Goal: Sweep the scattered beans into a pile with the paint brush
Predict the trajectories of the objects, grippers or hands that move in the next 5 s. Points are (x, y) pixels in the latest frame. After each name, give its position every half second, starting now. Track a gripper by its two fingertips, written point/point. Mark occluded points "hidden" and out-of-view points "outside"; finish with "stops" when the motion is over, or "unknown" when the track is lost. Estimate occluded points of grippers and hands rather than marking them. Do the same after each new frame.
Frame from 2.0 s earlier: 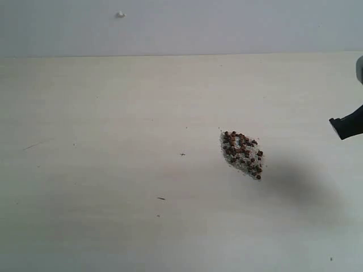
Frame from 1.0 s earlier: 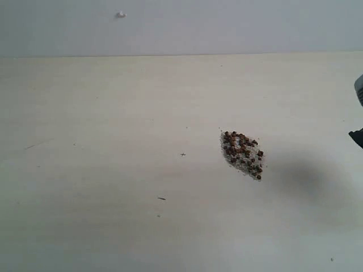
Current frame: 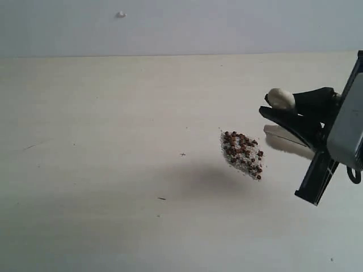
wooden paint brush: (290, 130) (321, 132) (318, 144) (292, 163) (267, 182) (257, 166) (257, 143) (273, 121) (321, 104) (330, 107) (330, 107)
robot's right gripper: (260, 108)/(265, 99) (326, 78)/(333, 71) (301, 126)/(304, 118) (263, 120)/(265, 112) (244, 161)/(244, 151) (237, 148)/(237, 139) (235, 135)/(236, 126) (246, 97)/(247, 88) (317, 53)/(322, 48) (321, 53)/(326, 49) (321, 53)/(326, 49)

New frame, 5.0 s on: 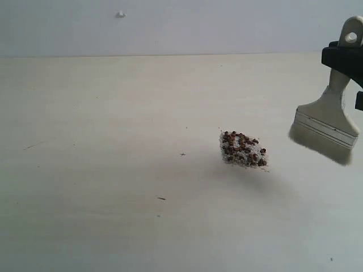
wooden paint brush: (330, 107) (302, 110) (330, 104) (338, 101) (355, 125) hidden hidden (303, 159) (317, 157) (323, 154) (328, 154)
robot's right gripper: (321, 53)/(326, 49) (316, 36)/(319, 36) (354, 26)/(358, 28) (356, 28)/(361, 31) outside outside (318, 102)/(324, 101) (267, 98)/(272, 99) (298, 107)/(303, 108) (295, 107)/(301, 108) (294, 116)/(302, 117)

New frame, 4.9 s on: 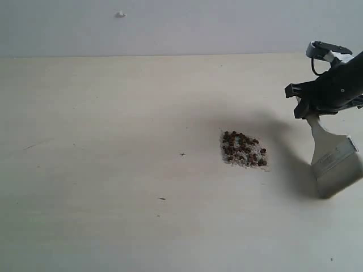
robot's right gripper: (294, 115)/(301, 116) (293, 111)/(311, 113) (342, 78)/(342, 78) outside outside outside outside stops

